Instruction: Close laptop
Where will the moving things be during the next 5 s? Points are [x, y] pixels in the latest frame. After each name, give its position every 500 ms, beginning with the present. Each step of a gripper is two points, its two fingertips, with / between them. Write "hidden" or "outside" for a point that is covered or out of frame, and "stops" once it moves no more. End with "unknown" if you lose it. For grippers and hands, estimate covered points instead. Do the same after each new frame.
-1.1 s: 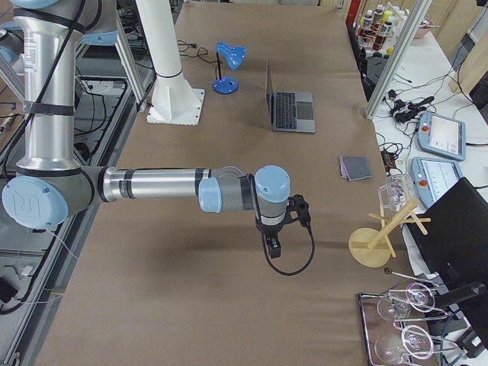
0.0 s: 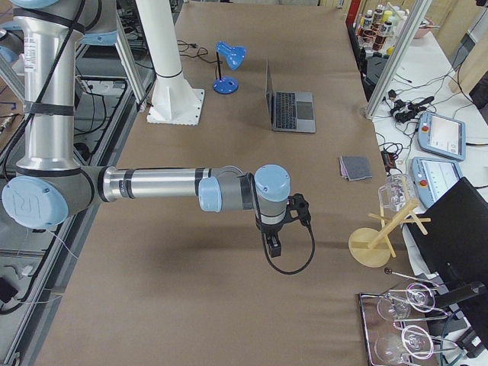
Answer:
left gripper: outside outside outside [264, 12]/[264, 10] [259, 29]/[259, 28] [255, 47]/[255, 45] [257, 55]/[257, 53] [261, 59]/[261, 58] [270, 62]/[270, 61] [283, 63]/[283, 62] [291, 69]/[291, 68]
right gripper: [275, 257]/[275, 254] [275, 256]/[275, 253] [274, 222]/[274, 219] [265, 158]/[265, 156] [257, 132]/[257, 129] [250, 105]/[250, 102] [254, 98]/[254, 95] [262, 98]/[262, 95] [275, 99]/[275, 96] [292, 100]/[292, 98] [301, 106]/[301, 104]

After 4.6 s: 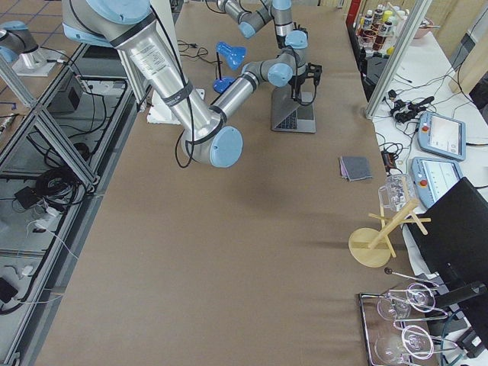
left gripper: [285, 63]/[285, 62] [292, 70]/[292, 69] [299, 77]/[299, 75] [296, 63]/[296, 62] [285, 30]/[285, 29] outside outside outside outside outside outside
right gripper: [294, 101]/[294, 98] [302, 107]/[302, 105] [310, 113]/[310, 111] [310, 129]/[310, 126] [304, 153]/[304, 150] [279, 224]/[279, 222] [275, 249]/[275, 244] [278, 254]/[278, 247] [281, 258]/[281, 249] stops

